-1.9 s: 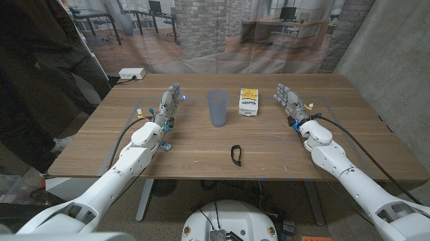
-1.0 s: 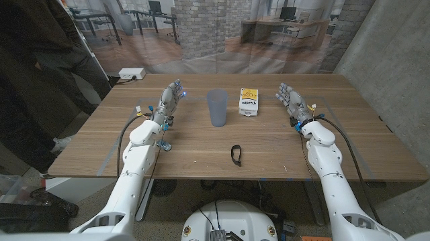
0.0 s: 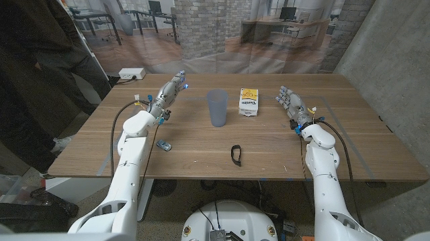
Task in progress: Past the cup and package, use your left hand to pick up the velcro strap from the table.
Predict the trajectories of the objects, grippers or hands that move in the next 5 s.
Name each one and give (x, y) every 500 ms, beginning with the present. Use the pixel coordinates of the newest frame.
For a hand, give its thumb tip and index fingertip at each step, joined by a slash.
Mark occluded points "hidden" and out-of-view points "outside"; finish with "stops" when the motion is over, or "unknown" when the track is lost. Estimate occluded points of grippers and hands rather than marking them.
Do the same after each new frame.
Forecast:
left robot hand: (186, 86)/(183, 71) (189, 82)/(187, 67) (191, 78)/(191, 63) (196, 74)/(197, 60) (199, 72)/(202, 57) (203, 70)/(207, 55) (209, 70)/(213, 54) (214, 70)/(219, 55) (219, 71)/(226, 55) (224, 73)/(233, 56) (228, 76)/(239, 59)

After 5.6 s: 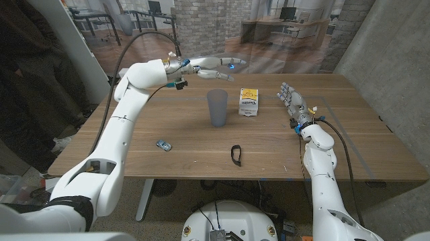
left robot hand: (234, 80)/(246, 62) (238, 84)/(252, 65) (242, 88)/(258, 69) (243, 92)/(261, 74) (244, 97)/(263, 82) (242, 104)/(263, 90) (240, 109)/(262, 98) (237, 112)/(260, 104) (235, 115)/(258, 108) (233, 116)/(256, 111) (232, 119)/(256, 114)

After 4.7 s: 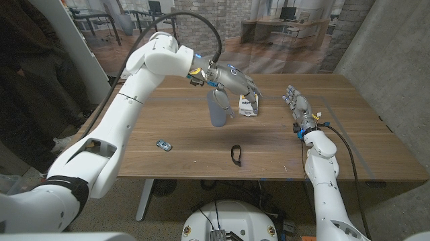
left robot hand: (232, 117)/(256, 112) (232, 120)/(256, 116) (231, 123)/(255, 120) (230, 127)/(253, 124) (228, 131)/(250, 129) (227, 135)/(248, 133) (226, 138)/(247, 137) (225, 140)/(243, 140) (224, 142)/(241, 142) (222, 144)/(238, 144) (221, 146)/(236, 145)

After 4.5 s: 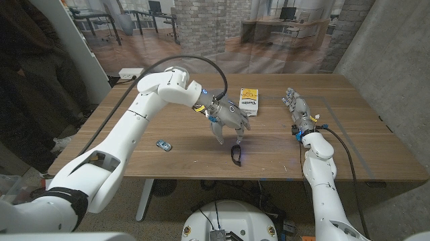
left robot hand: (222, 144)/(238, 144) (221, 146)/(236, 145) (220, 147)/(235, 147) (219, 149)/(233, 148) (216, 149)/(230, 148) (217, 149)/(232, 145) (219, 149)/(235, 145) (221, 151)/(234, 147) (223, 152)/(233, 149) (226, 149)/(229, 149) (227, 146)/(229, 148)

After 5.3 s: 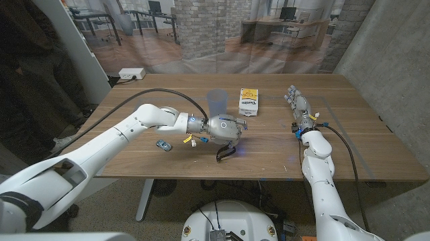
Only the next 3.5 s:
black velcro strap: (226, 153) (230, 148) (230, 141) (232, 134) (233, 127) (234, 121) (234, 114) (234, 110)
left robot hand: (228, 145)/(230, 147) (230, 138)/(234, 141) (232, 131)/(235, 133) (233, 124)/(236, 126) (233, 117)/(237, 119) (234, 110)/(237, 112) (234, 104)/(236, 106) (233, 100)/(236, 101)

